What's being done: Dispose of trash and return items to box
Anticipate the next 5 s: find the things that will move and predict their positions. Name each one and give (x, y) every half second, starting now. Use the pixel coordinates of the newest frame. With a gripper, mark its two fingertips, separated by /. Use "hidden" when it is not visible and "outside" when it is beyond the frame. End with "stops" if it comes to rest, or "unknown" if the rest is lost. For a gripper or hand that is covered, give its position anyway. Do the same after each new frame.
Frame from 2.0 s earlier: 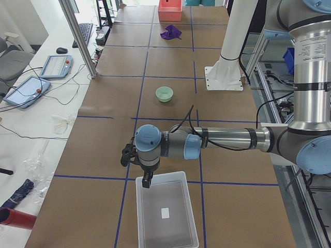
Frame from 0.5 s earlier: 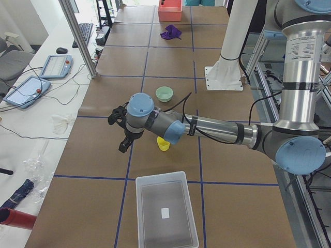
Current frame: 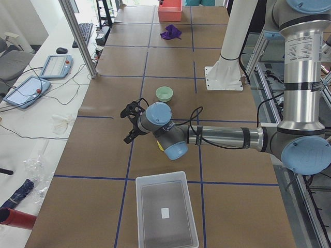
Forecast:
yellow cup: (163, 143) (163, 143) (163, 143) (163, 143) (163, 143) (162, 146) (160, 156) (152, 180) (158, 187) (170, 184) (174, 183)
robot's left gripper: (127, 139)/(139, 127) (142, 140)/(149, 127) (152, 148)/(155, 138) (156, 149)/(160, 139) (162, 145)/(162, 144) (164, 143)/(165, 143) (153, 156)/(153, 155) (141, 183)/(142, 182) (150, 190)/(151, 190) (164, 188)/(164, 187) (170, 183)/(171, 182)

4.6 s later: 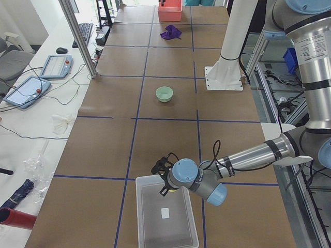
purple cloth: (171, 33) (171, 33) (171, 33) (171, 33) (171, 33) (171, 33) (171, 30) (171, 28) (170, 22) (170, 16) (170, 11)
robot's left gripper: (166, 187)/(167, 186) (169, 184)/(172, 181) (157, 178)/(170, 166) (134, 158)/(147, 147) (120, 145)/(133, 133) (118, 142)/(132, 131) (118, 142)/(131, 131) (118, 141)/(132, 130) (118, 140)/(131, 129) (117, 138)/(130, 126) (116, 129)/(128, 117)
robot's right gripper: (163, 8)/(160, 3) (163, 8)/(160, 3) (162, 7)/(159, 3) (160, 15)/(157, 11) (167, 27)/(166, 22) (172, 29)/(169, 25) (170, 29)/(170, 28) (169, 20)/(169, 20) outside outside outside

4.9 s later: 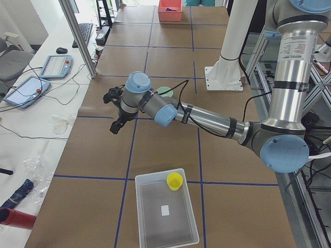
light green bowl: (164, 94) (164, 94) (164, 94) (164, 94) (163, 92) (161, 89) (158, 88) (148, 114) (153, 153) (158, 191) (165, 204)
robot's left gripper: (116, 133)/(128, 121) (129, 112)/(135, 100) (152, 101)/(153, 94) (163, 98)/(162, 92) (166, 102)/(165, 97) (166, 98)/(166, 98) (158, 95)/(158, 95) (143, 118)/(144, 118) (136, 167)/(136, 166) (149, 197)/(149, 197) (158, 211)/(159, 211)

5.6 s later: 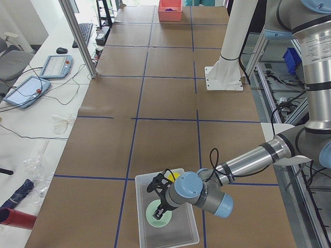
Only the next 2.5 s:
robot's left gripper: (156, 212)/(163, 203) (140, 185)/(150, 169) (138, 171)/(148, 156) (153, 189)/(160, 171) (148, 181)/(153, 162) (144, 180)/(152, 163)

